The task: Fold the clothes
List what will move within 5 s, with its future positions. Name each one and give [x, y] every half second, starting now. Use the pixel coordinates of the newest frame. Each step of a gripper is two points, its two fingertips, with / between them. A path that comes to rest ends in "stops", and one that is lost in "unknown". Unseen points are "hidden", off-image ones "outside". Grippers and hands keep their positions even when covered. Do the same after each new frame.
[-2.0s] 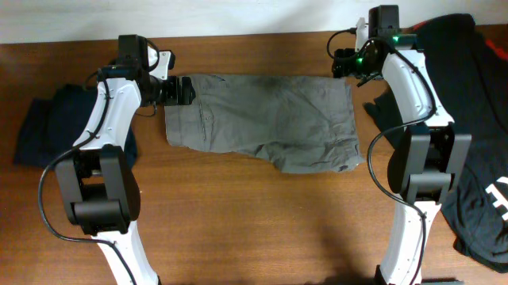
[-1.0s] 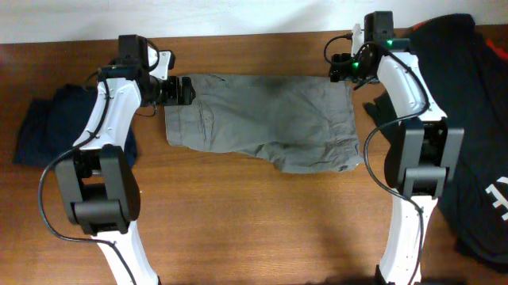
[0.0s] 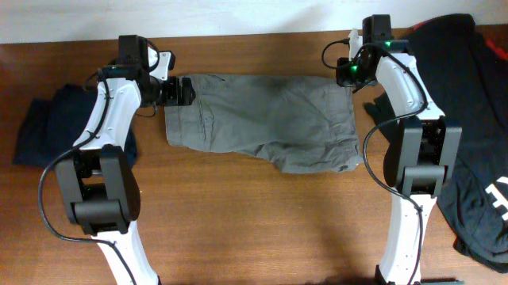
gray shorts: [268, 119] [284, 122] [292, 123] [292, 123] [292, 123] [292, 123] [274, 124] [240, 124] [217, 134] [215, 136] [229, 141]
robot's left gripper: [163, 96]/[195, 95] [163, 97]/[195, 95] [163, 98]/[195, 96] [177, 95]/[206, 94] [198, 107]/[221, 104] [218, 114]/[218, 114] [176, 120]/[176, 120] [158, 102]/[158, 102] [151, 96]/[151, 96] [163, 100]/[163, 100] [211, 113]/[211, 113]
robot's right gripper: [338, 79]/[343, 79] [362, 88]/[362, 88] [379, 91]/[387, 93] [354, 77]/[359, 77] [327, 95]/[332, 95] [327, 97]/[332, 97] [317, 98]/[320, 97] [248, 111]/[250, 110] [196, 153]/[198, 152] [241, 118]/[245, 117] [293, 116]/[297, 116]

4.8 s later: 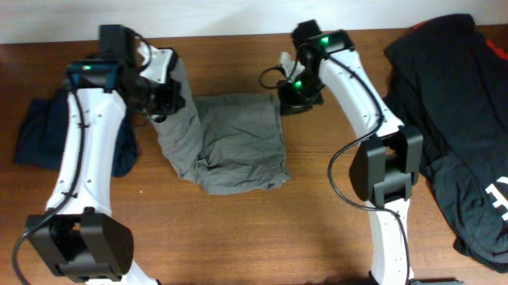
gray shorts: [225, 139] [234, 144] [235, 145] [235, 145] [236, 150] [247, 149] [274, 140] [274, 140] [274, 140] [274, 141] [202, 128]
robot's left gripper: [186, 104]/[186, 104] [235, 131]/[243, 134] [207, 97]/[241, 106] [183, 87]/[206, 89] [187, 121]/[208, 121] [189, 161]/[205, 159] [190, 145]/[213, 142] [210, 106]/[236, 111] [230, 113]/[255, 121] [254, 127]/[255, 127] [182, 114]/[183, 114]
robot's right gripper: [283, 114]/[287, 114] [300, 115]/[304, 115] [304, 116]/[308, 116] [261, 128]/[265, 127] [249, 179]/[253, 177] [276, 158]/[284, 155] [311, 134]/[321, 131] [310, 132]/[320, 129] [309, 132]/[320, 129] [309, 132]/[320, 129] [324, 92]/[339, 90]

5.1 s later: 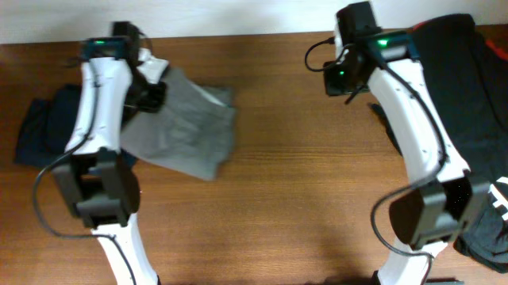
gray shorts: [183, 125] [131, 117] [87, 109] [75, 102] [67, 101] [66, 112] [65, 116] stops
robot's left gripper: [155, 110]/[157, 110] [68, 107]/[70, 107] [70, 98]/[72, 98] [54, 84]/[56, 83] [37, 89]/[39, 89] outside/[43, 92] [28, 85]/[68, 80] [159, 75]/[195, 83] [144, 102]/[186, 108] [126, 130]/[175, 143] [122, 194]/[170, 205]
robot's right gripper: [332, 86]/[348, 84] [337, 91]/[352, 89] [337, 93]/[353, 91] [337, 93]/[353, 91] [337, 93]/[352, 91] [337, 93]/[352, 91] [320, 88]/[357, 85] [331, 79]/[370, 80] [355, 108]/[400, 109] [376, 166]/[425, 167] [377, 169]/[426, 170]

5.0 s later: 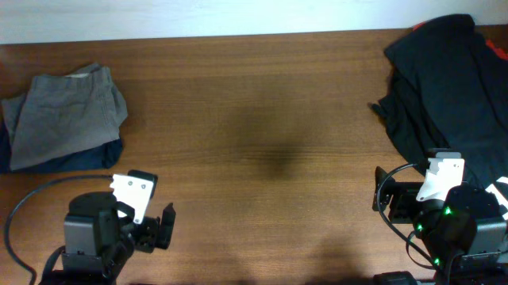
robot's left gripper: [122, 194]/[170, 205] [124, 208]/[171, 220] [124, 209]/[171, 220] [124, 209]/[171, 220] [124, 209]/[171, 220] [124, 209]/[171, 220] [124, 209]/[171, 220] [134, 199]/[179, 207] [133, 175]/[178, 178] [141, 179]/[184, 185] [141, 179]/[185, 185]
robot's right gripper: [377, 169]/[426, 170] [376, 177]/[424, 178] [371, 178]/[414, 179] [360, 170]/[403, 168] stops

